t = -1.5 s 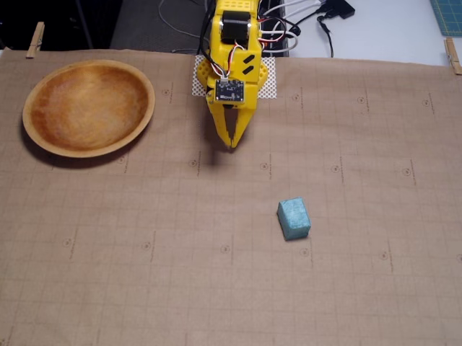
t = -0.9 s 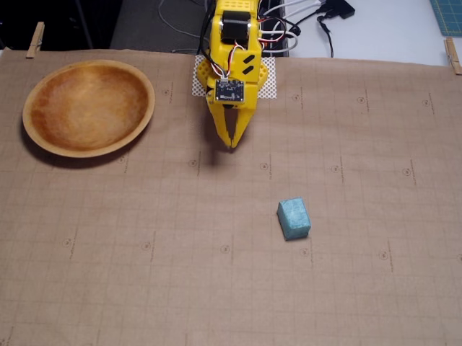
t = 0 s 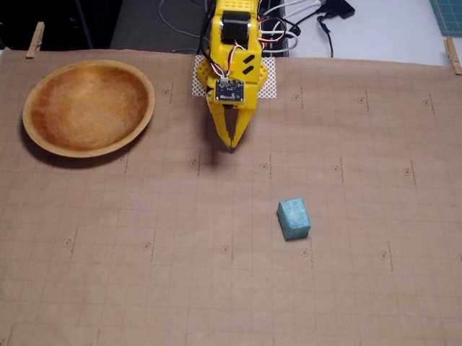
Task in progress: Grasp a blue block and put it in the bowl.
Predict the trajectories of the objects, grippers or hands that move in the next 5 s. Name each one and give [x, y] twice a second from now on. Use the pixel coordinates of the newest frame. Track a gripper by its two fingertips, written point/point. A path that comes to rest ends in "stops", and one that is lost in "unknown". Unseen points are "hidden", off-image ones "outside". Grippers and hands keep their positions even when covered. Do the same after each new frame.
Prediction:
gripper: [232, 148]/[231, 148] [237, 145]/[236, 145] [241, 125]/[239, 125] [263, 135]/[234, 137] [300, 143]/[233, 163] [301, 157]/[235, 178] [297, 179]/[234, 197] [303, 195]/[243, 214] [307, 211]/[247, 231] [310, 224]/[251, 243] [310, 226]/[251, 244]

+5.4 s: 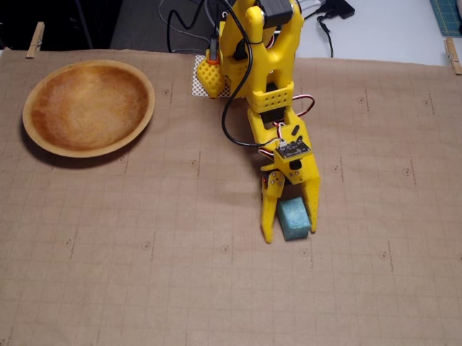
blue block: [294, 218] [298, 215] [303, 211] [290, 204] [265, 195] [199, 187] [133, 179] [103, 160] [67, 133] [64, 122] [66, 118]
gripper: [313, 232]/[273, 245] [314, 234]/[297, 239] [314, 233]/[299, 238] [320, 216]/[304, 222] [272, 218]/[255, 220] [194, 221]/[176, 217] [137, 206]/[120, 199] [103, 186]/[89, 177] [66, 159]/[54, 148] [58, 143]/[50, 131] [59, 139]/[53, 128]

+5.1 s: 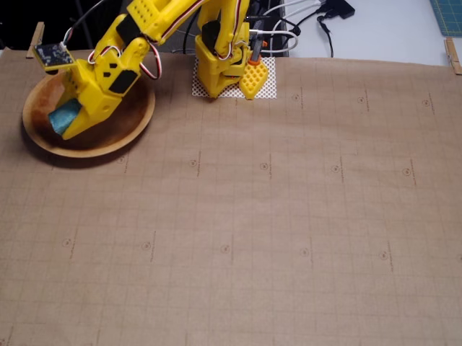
blue block: [66, 118] [69, 114] [72, 107] [81, 108] [86, 110] stops
gripper: [62, 139]/[56, 128] [63, 133]/[59, 122] [68, 121]/[65, 110] [69, 126]/[65, 111] [72, 127]/[60, 90] [72, 119]/[59, 80] [76, 128]/[49, 90] [125, 150]/[74, 122] [200, 167]/[132, 155] [242, 175]/[215, 174] [244, 140]/[241, 140]

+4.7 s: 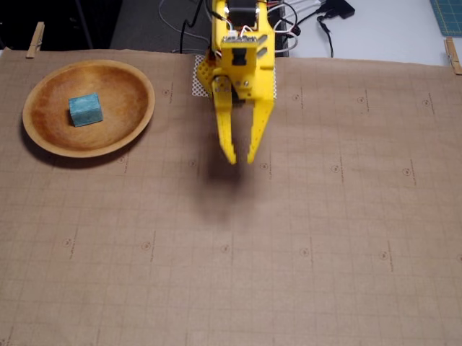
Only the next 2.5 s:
gripper: [247, 164]/[236, 164] [243, 129]/[240, 129] [238, 133]/[238, 133] [233, 151]/[233, 151] stops

